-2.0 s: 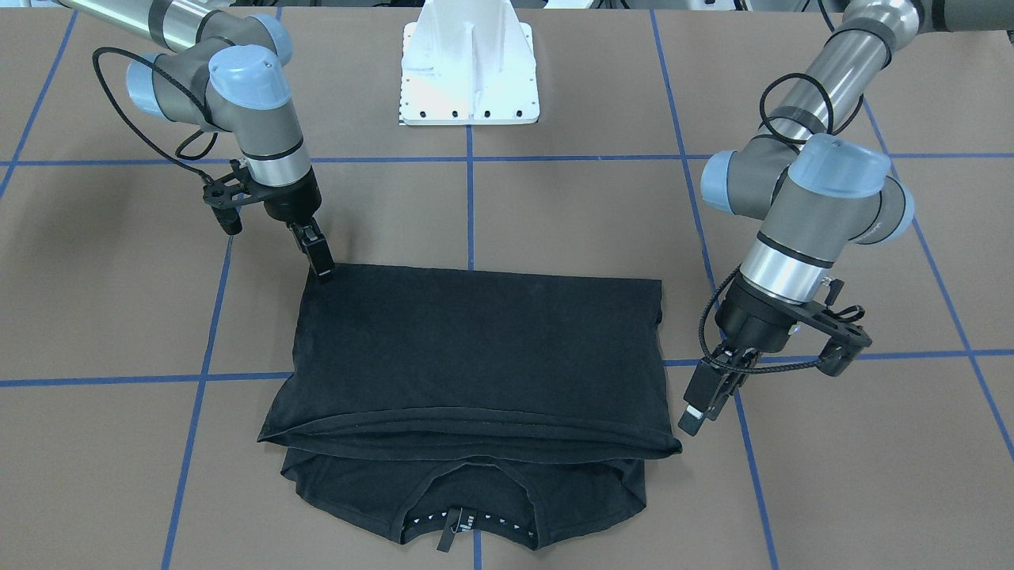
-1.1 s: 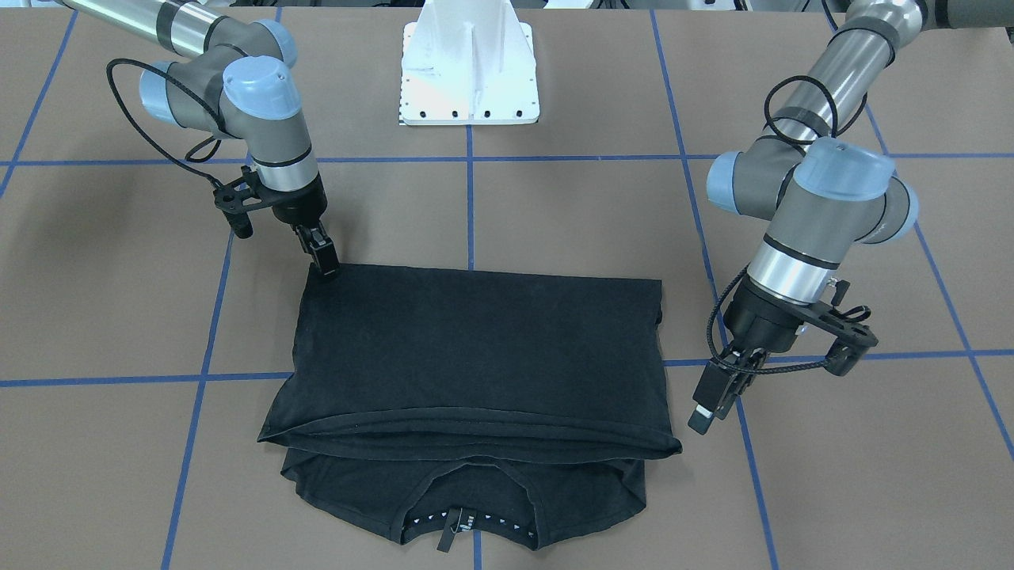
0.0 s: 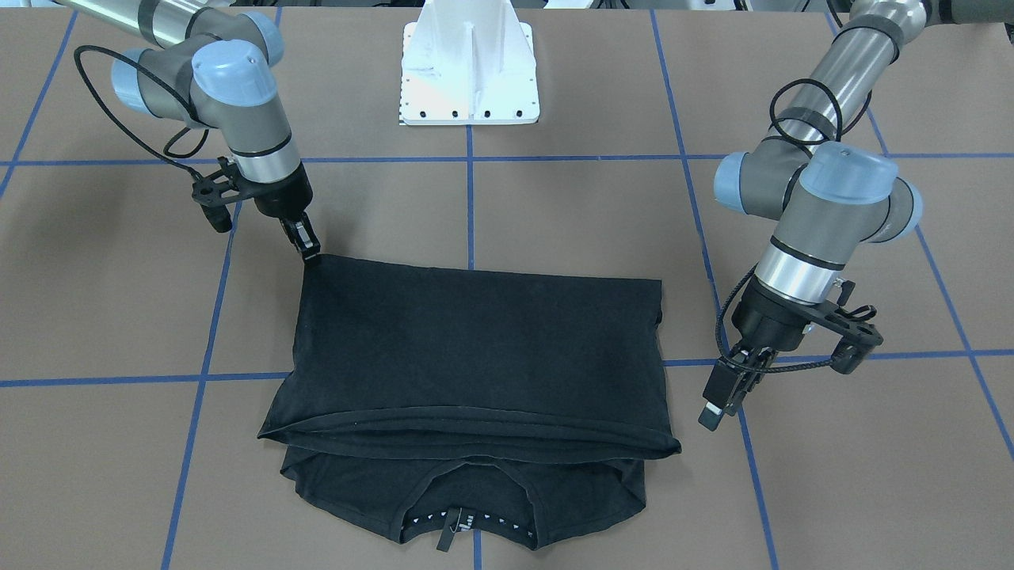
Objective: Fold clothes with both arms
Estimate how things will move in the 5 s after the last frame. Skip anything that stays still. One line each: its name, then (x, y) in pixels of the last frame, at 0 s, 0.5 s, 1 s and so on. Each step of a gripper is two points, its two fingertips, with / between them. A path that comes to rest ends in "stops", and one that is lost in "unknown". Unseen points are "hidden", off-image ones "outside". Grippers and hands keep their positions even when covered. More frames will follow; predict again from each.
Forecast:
black T-shirt: (474, 394) (443, 328) (421, 279) stops
robot's left gripper: (725, 413)/(706, 426) (713, 403)/(694, 414) (691, 348)/(672, 354) (650, 290)/(630, 293) (638, 276)/(618, 281) (633, 277)/(613, 282) (633, 277)/(613, 283) (633, 278)/(614, 284) (631, 279)/(615, 284) (625, 281)/(619, 282) (618, 280)/(617, 280)
robot's right gripper: (313, 265)/(313, 264) (329, 185)/(328, 184) (371, 86)/(367, 82) (375, 110)/(349, 80) (366, 139)/(341, 104) (366, 143)/(341, 109) stops

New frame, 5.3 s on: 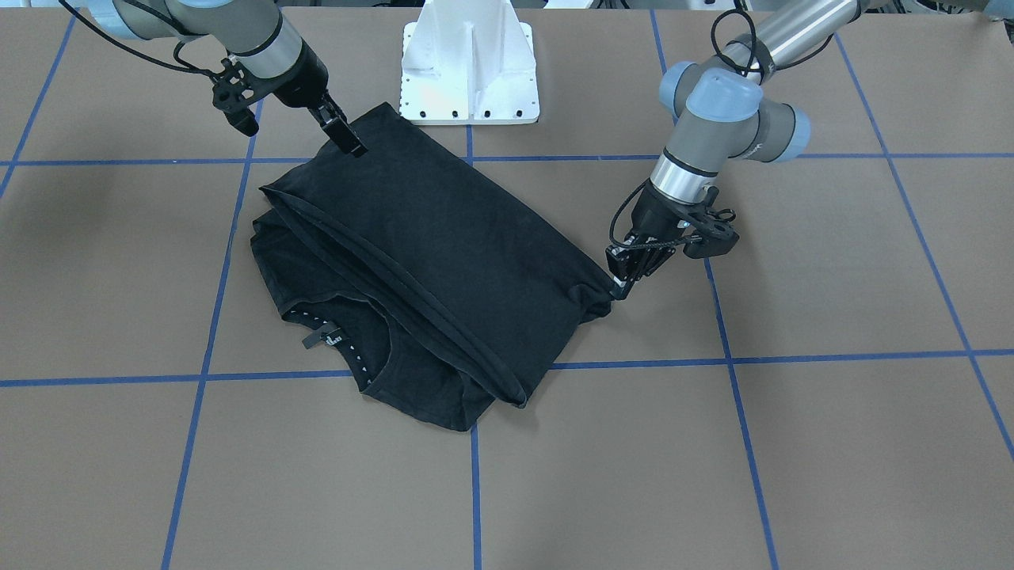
black T-shirt: (418, 274) (438, 311) (442, 335) (446, 360) (448, 378) stops
robot's left gripper: (617, 298)/(615, 298) (618, 402)/(616, 403) (575, 521)/(573, 521) (563, 549)/(554, 551) (601, 483)/(547, 484) (669, 328)/(616, 320) (672, 254)/(619, 245) stops
robot's right gripper: (362, 153)/(339, 118) (352, 163)/(330, 127) (340, 174)/(318, 139) (337, 183)/(314, 151) (380, 186)/(349, 161) (394, 171)/(352, 167) (409, 186)/(376, 188) (420, 201)/(391, 203) (422, 209)/(395, 212) (417, 212)/(398, 214) (406, 213)/(405, 213)

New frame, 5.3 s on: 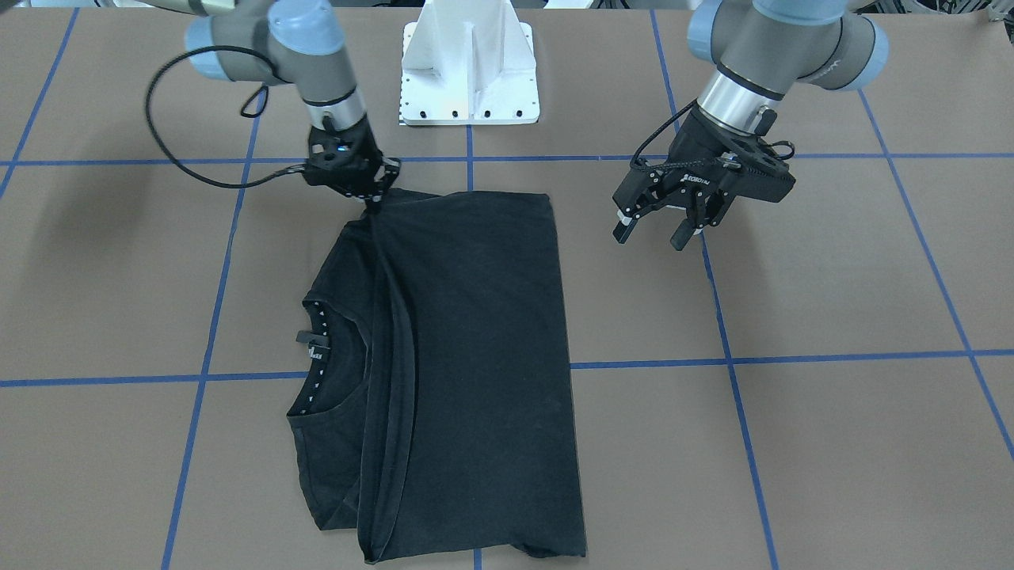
black T-shirt: (445, 377) (434, 362) (422, 347) (415, 339) stops
robot's right gripper: (378, 211)/(377, 211) (338, 186)/(338, 186) (342, 187)/(326, 185) (351, 187)/(314, 173) (343, 205)/(316, 183) (341, 208)/(314, 186) (340, 207)/(315, 186) (340, 208)/(318, 189) (338, 207)/(321, 192) (336, 204)/(326, 195) (334, 197)/(333, 196)

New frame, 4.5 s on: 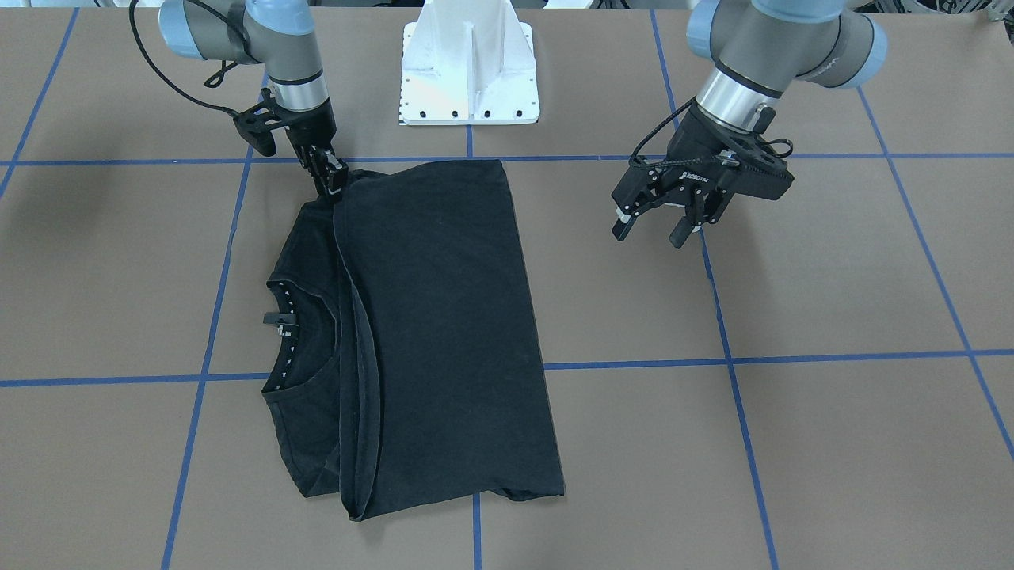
black T-shirt: (415, 339) (415, 338) (415, 337) (415, 337) (415, 336) (415, 336) (415, 336) (415, 336) (415, 336) (415, 332) (409, 292)
robot's left gripper: (671, 246)/(619, 238) (672, 246)/(620, 239) (652, 236)/(603, 232) (587, 199)/(546, 199) (539, 156)/(509, 163) (528, 149)/(503, 158) (522, 153)/(499, 162) (514, 161)/(494, 169) (504, 166)/(502, 167) (501, 160)/(500, 161) (501, 126)/(500, 126)
robot's right gripper: (336, 204)/(325, 195) (333, 198)/(333, 197) (338, 186)/(337, 186) (340, 183)/(339, 183) (340, 183)/(339, 182) (340, 183)/(339, 182) (340, 183)/(339, 182) (340, 182)/(340, 182) (341, 182)/(340, 181) (341, 179)/(340, 179) (333, 148)/(332, 148)

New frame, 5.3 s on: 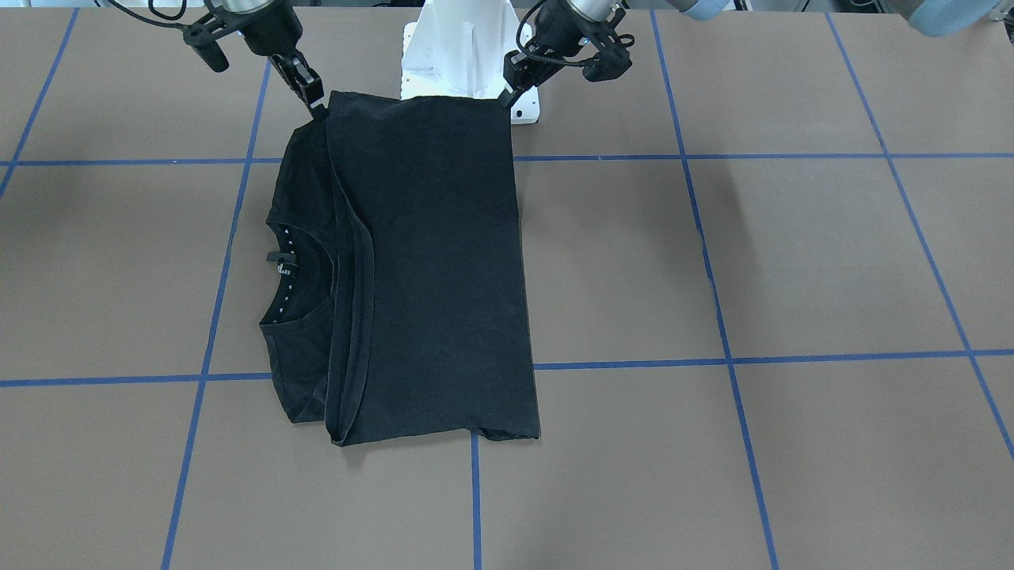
black T-shirt: (406, 268) (409, 307) (411, 338) (406, 344) stops
robot's left gripper: (504, 107)/(503, 107) (520, 176)/(519, 176) (514, 301)/(514, 302) (546, 420)/(522, 435) (574, 421)/(526, 446) (633, 379)/(576, 385) (799, 307)/(733, 291) (980, 256)/(906, 235) outside/(974, 198) outside/(994, 182) outside/(1001, 189)
robot's right gripper: (322, 121)/(321, 120) (309, 170)/(308, 169) (300, 280)/(299, 279) (316, 416)/(300, 393) (320, 441)/(285, 392) (259, 427)/(212, 390) (79, 370)/(9, 358) outside outside outside outside

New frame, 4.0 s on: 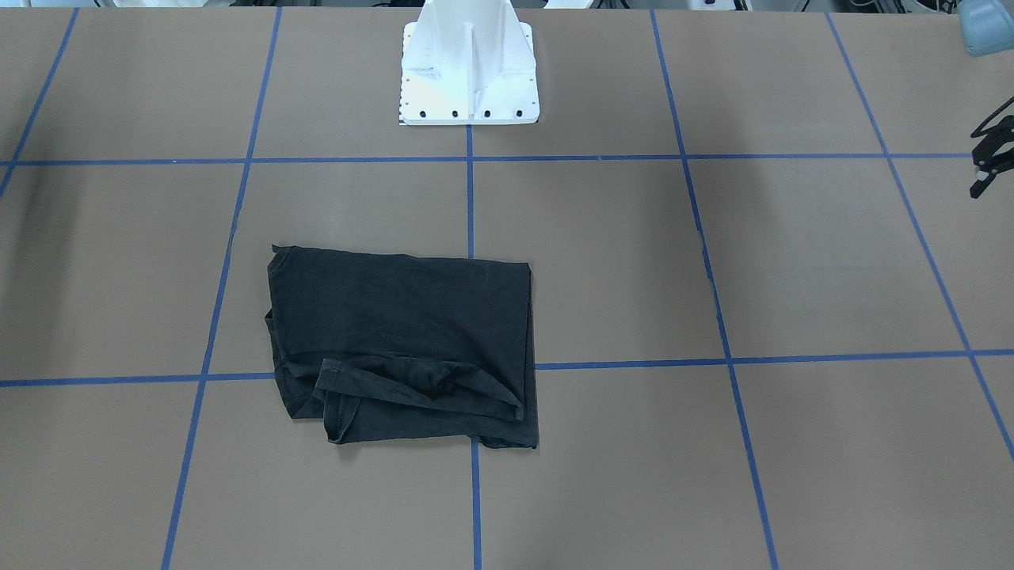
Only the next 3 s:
robot's left gripper: outside/(975, 197) outside/(995, 182) outside/(1001, 189) outside/(998, 190) outside/(991, 182) stops

